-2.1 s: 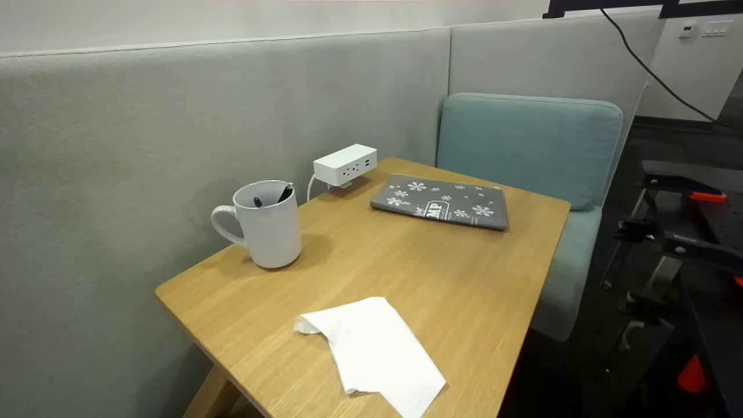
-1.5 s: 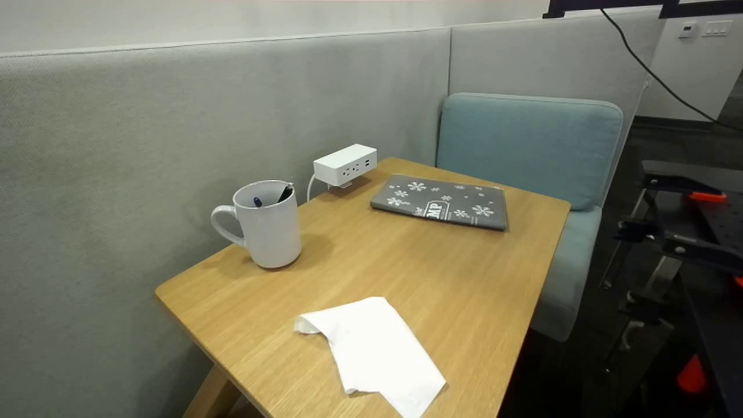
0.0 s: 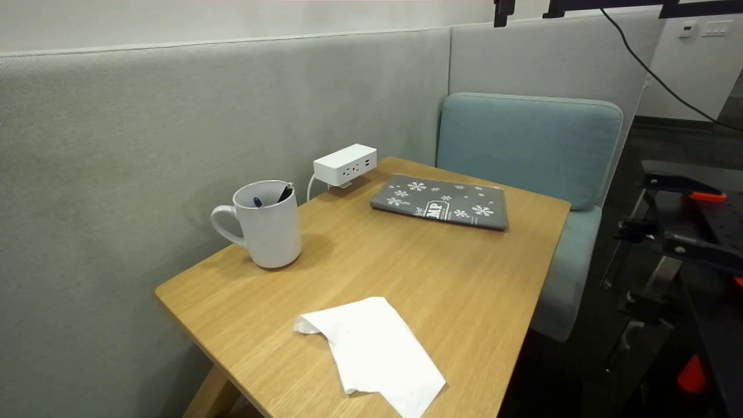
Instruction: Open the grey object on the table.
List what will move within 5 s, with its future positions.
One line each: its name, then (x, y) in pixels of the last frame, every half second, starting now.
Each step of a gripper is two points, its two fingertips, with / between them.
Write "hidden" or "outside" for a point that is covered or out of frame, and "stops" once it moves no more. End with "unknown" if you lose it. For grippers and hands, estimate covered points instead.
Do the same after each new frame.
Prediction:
gripper: (499, 26)/(505, 16) (473, 80)/(479, 69) (465, 128)/(466, 119) (456, 152)/(452, 140) (453, 166)/(448, 156) (446, 167)/(440, 160) (438, 177)/(435, 172) (436, 181)/(436, 177) (437, 186)/(437, 186) (436, 183)/(436, 183) (435, 166)/(435, 166)

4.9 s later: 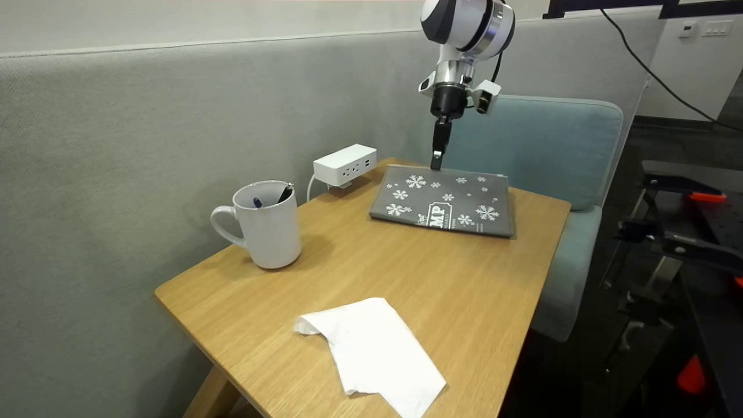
grey snowflake pouch: (443, 203) (438, 202) (440, 200) (438, 195) (438, 195) (438, 197) (437, 181) (437, 178) (434, 182) (429, 189) (423, 196)
gripper: (436, 170)/(436, 170) (433, 162)/(433, 162) (435, 154)/(435, 154) (431, 141)/(431, 141) (423, 140)/(423, 141) (425, 143)/(425, 143) (424, 122)/(424, 122) (425, 125)/(425, 125) (423, 125)/(423, 125) (414, 140)/(414, 140) (407, 147)/(407, 147)

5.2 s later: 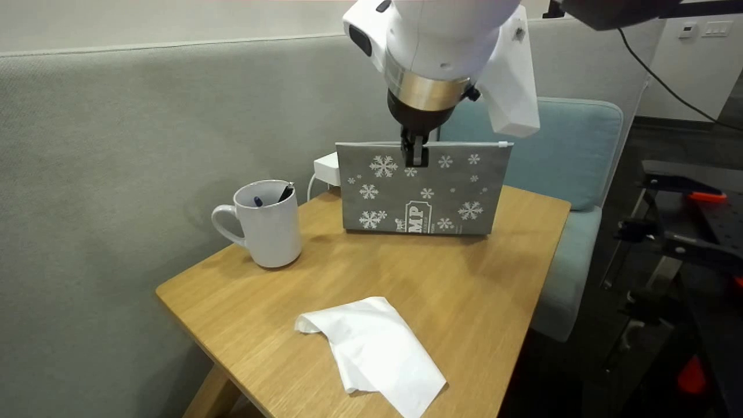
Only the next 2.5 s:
grey snowflake pouch: (421, 199) (420, 206) (419, 214) (419, 224) (419, 235) (419, 245)
gripper: (407, 149)/(407, 149) (413, 163)/(415, 181) (402, 176)/(417, 224) (392, 212)/(420, 260) (392, 239)/(429, 281) (384, 228)/(419, 264)

